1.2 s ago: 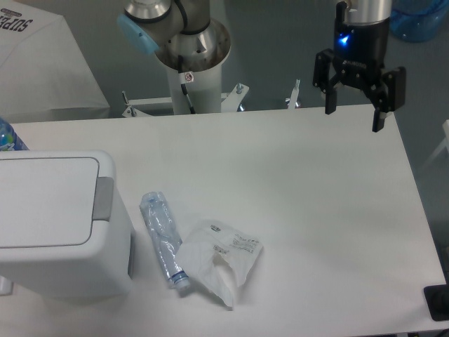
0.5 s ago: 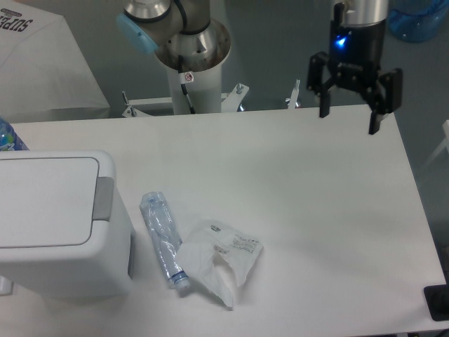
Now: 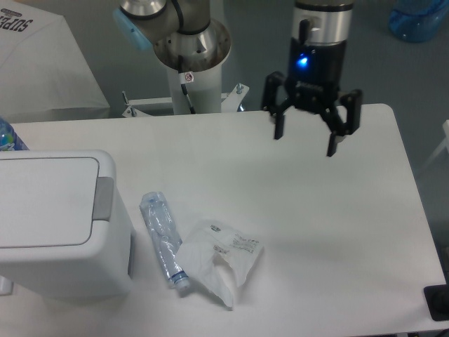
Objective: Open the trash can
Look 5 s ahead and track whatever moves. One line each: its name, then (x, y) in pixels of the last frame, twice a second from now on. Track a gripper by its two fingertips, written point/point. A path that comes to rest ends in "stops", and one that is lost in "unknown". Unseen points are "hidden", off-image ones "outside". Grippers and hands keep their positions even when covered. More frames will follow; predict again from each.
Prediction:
gripper: (322, 179)/(273, 160) (274, 199)/(221, 186) (226, 212)/(171, 203) (183, 222)/(128, 215) (169, 222)/(114, 215) (159, 224)/(105, 215) (153, 229)/(99, 219) (153, 229)/(99, 220) (153, 229)/(99, 220) (153, 230)/(100, 222) (155, 236)/(98, 225)

